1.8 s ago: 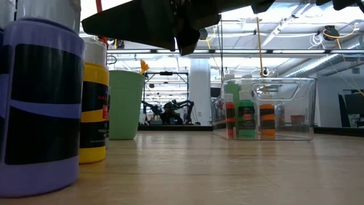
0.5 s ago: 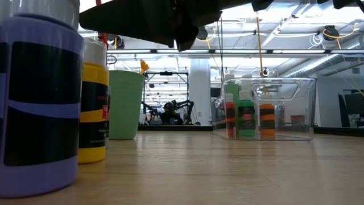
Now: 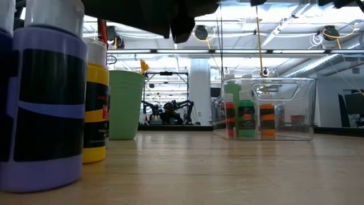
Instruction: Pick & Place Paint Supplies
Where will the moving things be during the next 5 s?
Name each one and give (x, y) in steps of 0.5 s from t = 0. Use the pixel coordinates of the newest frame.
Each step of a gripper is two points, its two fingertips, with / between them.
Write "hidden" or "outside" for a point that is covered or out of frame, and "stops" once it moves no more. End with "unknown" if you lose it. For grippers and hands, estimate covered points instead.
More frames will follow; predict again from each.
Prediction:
purple paint bottle: (45, 97) (45, 97) (54, 78) (63, 60) (121, 63) (210, 81) (265, 99) (267, 113) stops
left gripper: (85, 79)/(85, 79) (85, 79)/(85, 79) (85, 79)/(85, 79) (85, 79)/(85, 79) (85, 79)/(85, 79) (85, 79)/(85, 79) (85, 79)/(85, 79) (85, 79)/(85, 79) (84, 81)/(84, 81) (82, 84)/(82, 84) (79, 87)/(79, 87)
right gripper: (40, 0)/(67, 6) (38, 0)/(64, 24) outside outside outside outside (260, 76)/(262, 76) (262, 80)/(264, 80) (261, 33)/(261, 37) (264, 17)/(264, 21) (270, 21)/(271, 25)

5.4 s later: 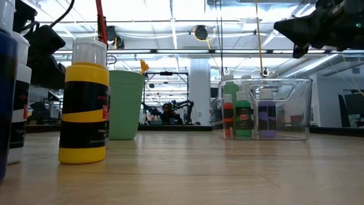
left gripper: (77, 90)/(77, 90) (91, 58)/(91, 58) (92, 60)/(92, 60) (88, 60)/(82, 57) (85, 42)/(61, 33) (81, 24)/(40, 9) (98, 42)/(63, 33) (116, 60)/(85, 57) (115, 69)/(86, 66) (118, 81)/(88, 77) (119, 80)/(100, 79)
right gripper: (274, 25)/(276, 27) (272, 37)/(274, 38) (270, 46)/(273, 47) (269, 53)/(271, 54) (266, 57)/(268, 58) (263, 61)/(266, 62) stops

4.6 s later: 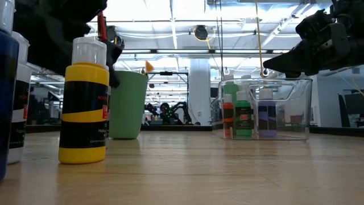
gray paint bottle: (101, 108) (101, 108) (151, 87) (200, 65) (233, 60) (237, 76) (234, 100) (233, 110) stops
left gripper: (119, 84)/(88, 80) (119, 79)/(102, 79) (163, 60)/(151, 60) (207, 41)/(200, 41) (236, 38)/(231, 38) (240, 56)/(236, 56) (240, 80)/(234, 80) (239, 91)/(232, 91) (230, 52)/(224, 64) outside (94, 11)/(90, 13)
right gripper: (263, 63)/(265, 64) (263, 63)/(265, 64) (263, 58)/(265, 59) (263, 52)/(265, 53) (263, 47)/(265, 48) (264, 43)/(266, 44) (264, 43)/(266, 44) (264, 44)/(266, 45) (264, 44)/(266, 45) (264, 47)/(266, 48) (264, 54)/(266, 55)

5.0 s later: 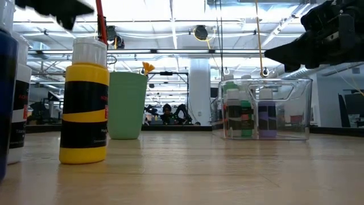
left gripper: (94, 11)/(90, 13) (95, 27)/(92, 29) (96, 39)/(93, 40) (96, 41)/(93, 42) (95, 37)/(93, 38) (95, 35)/(93, 37) (95, 37)/(93, 39) (96, 41)/(93, 42) (94, 44)/(92, 45) stops
right gripper: (264, 54)/(266, 55) (264, 56)/(267, 57) (264, 58)/(267, 59) (265, 59)/(267, 60) (262, 41)/(264, 42) (204, 19)/(201, 30) (147, 10)/(141, 33) (96, 3)/(92, 37) (44, 32)/(63, 63) (38, 10)/(62, 43) (50, 23)/(66, 42)

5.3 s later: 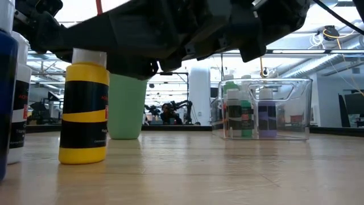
yellow paint bottle: (85, 103) (120, 39) (243, 29) (273, 71) (274, 89) (274, 106) (273, 112) stops
left gripper: (92, 44)/(89, 46) (92, 44)/(89, 46) (92, 45)/(89, 46) (92, 45)/(89, 46) (92, 45)/(89, 47) (92, 45)/(89, 47) (92, 45)/(89, 47) (91, 48)/(89, 50) (89, 57)/(87, 58) (88, 63)/(86, 64) (88, 62)/(86, 63)
right gripper: (58, 39)/(67, 46) (108, 0)/(118, 0) outside (264, 53)/(267, 53) (264, 71)/(267, 71) (264, 84)/(267, 85) (269, 59)/(266, 64) (287, 15)/(273, 21) (280, 40)/(282, 41) (279, 39)/(281, 40) (283, 29)/(285, 31)

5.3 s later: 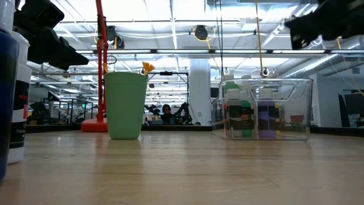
left gripper: (89, 61)/(86, 62) (89, 60)/(87, 61) (90, 58)/(87, 59) (92, 56)/(90, 58) (65, 38)/(33, 28) (49, 38)/(9, 31) (52, 34)/(11, 27) (61, 20)/(21, 12) (68, 18)/(36, 14) (67, 50)/(39, 52) (59, 68)/(27, 68)
right gripper: (285, 23)/(287, 25) (285, 30)/(287, 31) (284, 32)/(286, 33) (282, 29)/(284, 30) (282, 29)/(284, 30) (298, 13)/(299, 17) stops

